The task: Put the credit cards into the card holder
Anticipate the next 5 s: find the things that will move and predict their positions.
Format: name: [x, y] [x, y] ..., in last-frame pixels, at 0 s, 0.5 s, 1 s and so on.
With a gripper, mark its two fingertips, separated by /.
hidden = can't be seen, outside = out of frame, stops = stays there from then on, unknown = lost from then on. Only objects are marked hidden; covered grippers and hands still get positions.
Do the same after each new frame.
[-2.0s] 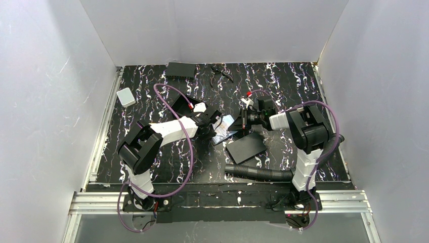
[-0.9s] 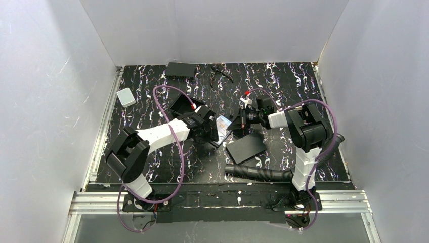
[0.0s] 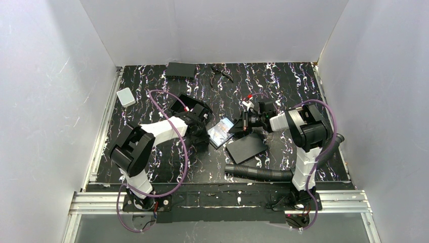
light blue credit card: [223, 129] [223, 130] [224, 130] [226, 129] [227, 129] [228, 129] stops
black card holder with clear sleeves: [221, 134] [221, 134] [222, 134] [224, 132] [226, 132] [227, 132] stops
robot's left gripper: [206, 142]/[208, 142] [207, 141]/[209, 141] [208, 140]/[210, 140] [209, 140]/[211, 139] [211, 139]/[213, 139] [214, 140]/[216, 139] [216, 139]/[218, 139] [216, 139]/[218, 138] [215, 138]/[217, 138] [209, 139]/[218, 139] [189, 95]/[202, 95]
robot's right gripper: [229, 131]/[229, 131] [229, 132]/[229, 132] [227, 133]/[227, 133] [228, 128]/[231, 129] [231, 127]/[239, 126] [228, 123]/[234, 122] [227, 124]/[231, 124] [224, 128]/[228, 128] [222, 129]/[226, 129] [224, 122]/[232, 123] [230, 117]/[239, 118]

